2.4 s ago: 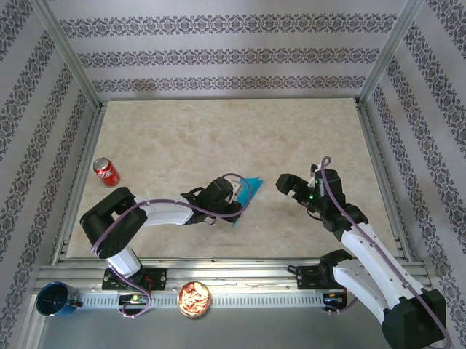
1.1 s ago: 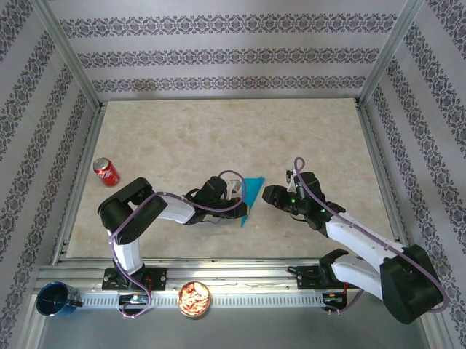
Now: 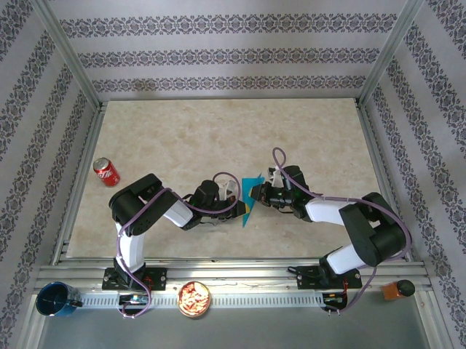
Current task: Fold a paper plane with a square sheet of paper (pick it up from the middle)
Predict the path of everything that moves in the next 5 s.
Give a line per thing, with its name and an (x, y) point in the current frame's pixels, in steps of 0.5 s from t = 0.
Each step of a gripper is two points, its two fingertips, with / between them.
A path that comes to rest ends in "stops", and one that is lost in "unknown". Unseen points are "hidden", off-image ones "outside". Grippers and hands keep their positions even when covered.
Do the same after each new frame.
folded blue paper: (250, 194) (249, 193) (248, 193) (248, 193) (248, 193) (246, 193) (245, 193) (243, 194) (242, 194) stops

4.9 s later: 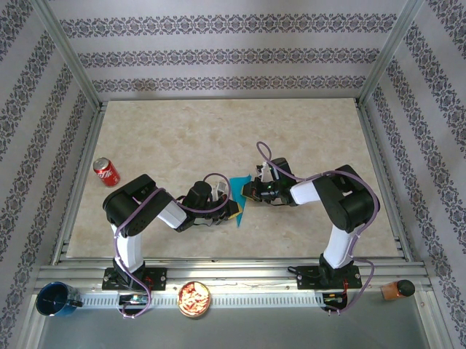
robot's left gripper: (241, 210)/(241, 210) (237, 212)/(239, 211) (236, 215)/(239, 214) (236, 217)/(237, 217) (235, 219)/(238, 218) (234, 219)/(237, 218) (234, 218)/(236, 218) (231, 220)/(235, 219) (232, 221)/(235, 221) stops

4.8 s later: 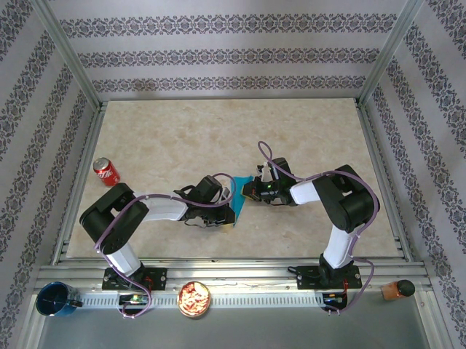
folded blue paper: (239, 194) (239, 194) (239, 194) (239, 195) (239, 195) (238, 197) (235, 203) (234, 205) stops
robot's left gripper: (232, 222)/(234, 222) (230, 225)/(232, 224) (233, 218)/(235, 218) (242, 206)/(242, 206) (241, 203)/(241, 203) (237, 207)/(237, 207) (234, 214)/(234, 214) (233, 217)/(233, 217) stops
robot's right gripper: (241, 193)/(241, 193) (241, 193)/(241, 193) (241, 193)/(241, 193) (241, 193)/(241, 193) (241, 193)/(241, 193) (240, 192)/(241, 193) (246, 188)/(247, 189) (239, 205)/(239, 205) (238, 205)/(238, 205) (245, 196)/(246, 196) (257, 188)/(258, 188)

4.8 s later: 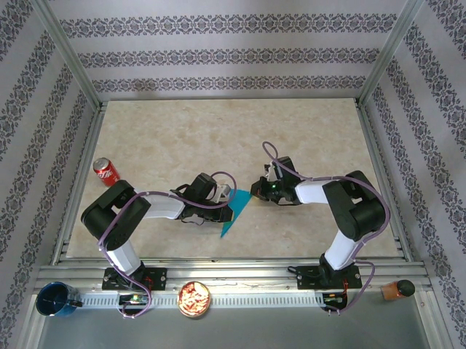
robot's left gripper: (232, 218)/(232, 218) (231, 219)/(231, 219) (230, 219)/(230, 219) (228, 215)/(229, 215) (239, 214)/(240, 214) (237, 217)/(237, 217) (228, 225)/(228, 225) (218, 236)/(219, 236) (209, 244)/(210, 244) (228, 217)/(228, 217) (229, 214)/(230, 213)
robot's right gripper: (251, 192)/(251, 192) (252, 182)/(252, 183) (243, 199)/(244, 200) stops

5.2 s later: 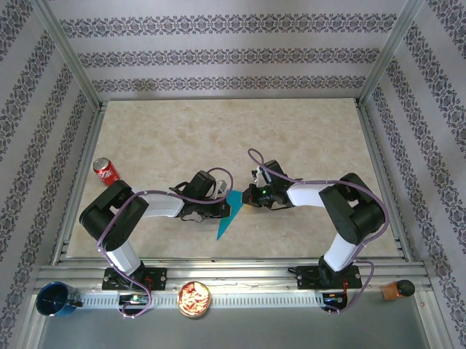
folded blue paper: (232, 208) (232, 207) (234, 206) (233, 205) (233, 205) (232, 204) (232, 204) (233, 204) (235, 204) (228, 197) (218, 193)
robot's left gripper: (230, 214)/(230, 214) (230, 213)/(230, 213) (232, 212)/(233, 212) (228, 203)/(233, 201) (222, 207)/(227, 205) (221, 213)/(224, 212) (222, 214)/(225, 213) (225, 213)/(228, 212) (227, 213)/(229, 212) (223, 201)/(223, 201) (214, 200)/(214, 200)
robot's right gripper: (242, 200)/(242, 201) (236, 203)/(236, 203) (250, 184)/(251, 185) (246, 186)/(249, 188) (248, 198)/(252, 200) (246, 200)/(250, 202) (245, 203)/(248, 205) (242, 205)/(244, 207) (241, 205)/(244, 207) (240, 198)/(245, 200) (227, 191)/(234, 195)

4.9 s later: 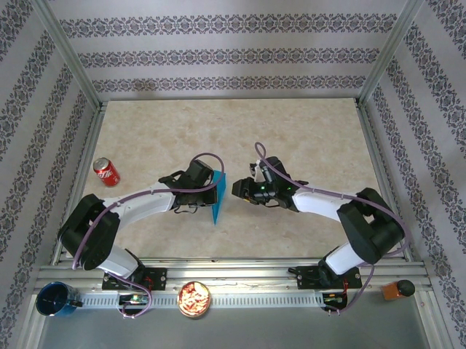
folded blue paper: (218, 192) (219, 195) (220, 198) (221, 198) (221, 198) (221, 198) (220, 197) (219, 192) (220, 190) (221, 190) (226, 185)
robot's left gripper: (214, 199)/(214, 199) (215, 202)/(216, 202) (215, 206)/(218, 205) (216, 208)/(220, 208) (216, 209)/(220, 209) (217, 210)/(219, 209) (218, 210)/(219, 210) (215, 201)/(215, 201) (216, 198)/(217, 198) (217, 197)/(220, 197) (219, 190)/(226, 190)
robot's right gripper: (231, 192)/(237, 195) (221, 193)/(226, 196) (226, 201)/(226, 201) (227, 203)/(227, 203) (227, 202)/(227, 202) (227, 202)/(227, 202) (227, 202)/(228, 202) (239, 191)/(243, 194) (248, 196)/(252, 199) (250, 197)/(254, 200) (254, 196)/(258, 199)

